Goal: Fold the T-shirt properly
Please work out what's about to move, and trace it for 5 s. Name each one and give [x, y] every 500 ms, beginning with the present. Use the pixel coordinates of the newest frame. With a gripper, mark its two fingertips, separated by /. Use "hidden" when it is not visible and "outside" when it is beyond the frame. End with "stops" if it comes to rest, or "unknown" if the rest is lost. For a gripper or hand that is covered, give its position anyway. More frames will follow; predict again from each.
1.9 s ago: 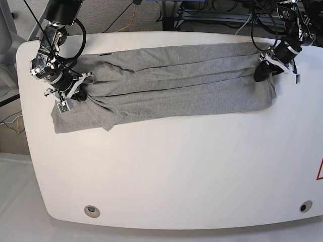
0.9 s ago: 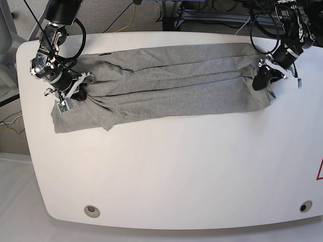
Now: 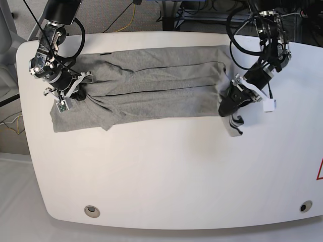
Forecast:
grey T-shirt: [144, 86] [138, 87] [132, 87] stops
robot's left gripper: [229, 115]/[227, 115] [198, 119]/[196, 119] [173, 108]/[171, 107] [170, 104]/[168, 103] [166, 97]/[164, 97] [166, 100]/[164, 99] [166, 114]/[162, 113] [176, 121]/[168, 118] [215, 108]/[206, 107] [207, 105]/[204, 104] [202, 102]/[202, 102]

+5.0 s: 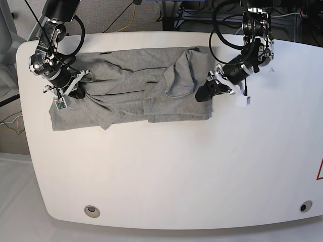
robot's left gripper: [202, 102]/[202, 102] [202, 95]/[201, 95] [195, 88]/[195, 88] [193, 92]/[193, 92] [175, 92]/[174, 92] [176, 92]/[175, 92] [167, 90]/[166, 90] [171, 88]/[170, 88] [171, 86]/[170, 86] [187, 89]/[187, 89] [193, 87]/[193, 87]

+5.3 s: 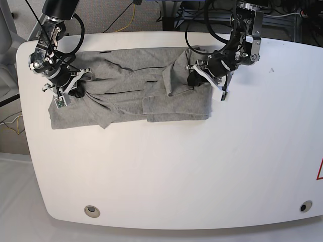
grey T-shirt: [130, 86] [130, 86] [130, 86] [130, 86] [130, 86] [130, 86] [129, 87] [127, 88] [124, 88] [120, 87] [119, 86]
robot's left gripper: [193, 87]/[193, 87] [183, 90]/[182, 90] [171, 85]/[170, 85] [173, 84]/[172, 84] [180, 91]/[180, 90] [180, 98]/[180, 98] [181, 93]/[181, 93] stops
robot's right gripper: [81, 90]/[81, 90] [81, 90]/[81, 90] [81, 90]/[81, 90] [81, 90]/[81, 90] [81, 90]/[81, 90] [81, 90]/[81, 90] [81, 89]/[81, 89] [81, 89]/[81, 89] [76, 86]/[74, 86] [74, 78]/[58, 83] [52, 79]/[36, 82]

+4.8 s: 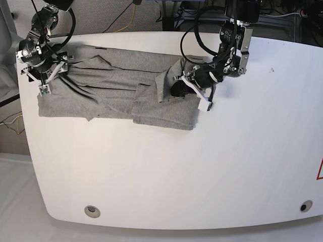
robot's right gripper: [63, 76]/[46, 79] [49, 81]/[33, 84] [42, 80]/[27, 79] [39, 80]/[26, 77] [44, 82]/[32, 79] [50, 84]/[38, 80] [56, 85]/[44, 81] [64, 86]/[51, 83] [65, 81]/[59, 80] [75, 82]/[73, 82] [73, 81]/[72, 81]

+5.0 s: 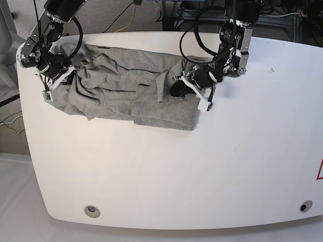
grey T-shirt: [124, 86] [127, 85] [143, 87] [148, 89] [154, 90] [159, 92] [163, 93] [165, 93] [165, 93] [167, 92] [172, 89]
robot's left gripper: [179, 92]/[179, 92] [179, 92]/[179, 92] [179, 92]/[178, 92] [179, 92]/[178, 92] [179, 92]/[178, 92] [179, 92]/[178, 92] [178, 93]/[178, 93] [179, 93]/[178, 93] [179, 93]/[178, 93] [180, 91]/[180, 91] [192, 90]/[192, 90]
robot's right gripper: [73, 81]/[72, 81] [78, 81]/[76, 81] [98, 87]/[96, 88] [115, 92]/[113, 93] [122, 105]/[120, 106] [151, 105]/[149, 106] [164, 103]/[162, 104] [171, 103]/[169, 104] [170, 103]/[169, 104] [170, 103]/[169, 104] [173, 101]/[166, 107]

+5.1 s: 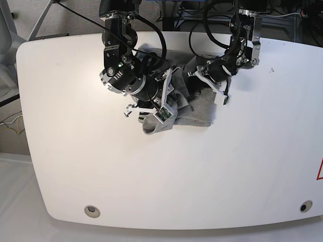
robot's left gripper: [194, 91]/[194, 91] [192, 94]/[192, 94] [186, 100]/[186, 100] [196, 107]/[195, 108] [197, 116]/[196, 116] [213, 117]/[212, 117] [242, 116]/[242, 116] [242, 103]/[242, 103] [241, 92]/[240, 92] [244, 90]/[243, 90] [243, 87]/[243, 88]
robot's right gripper: [174, 101]/[167, 107] [176, 98]/[165, 108] [179, 94]/[166, 106] [179, 94]/[165, 106] [179, 98]/[165, 110] [178, 100]/[164, 112] [164, 118]/[148, 129] [139, 127]/[123, 135] [113, 118]/[113, 118] [110, 105]/[109, 105] [111, 90]/[111, 90]

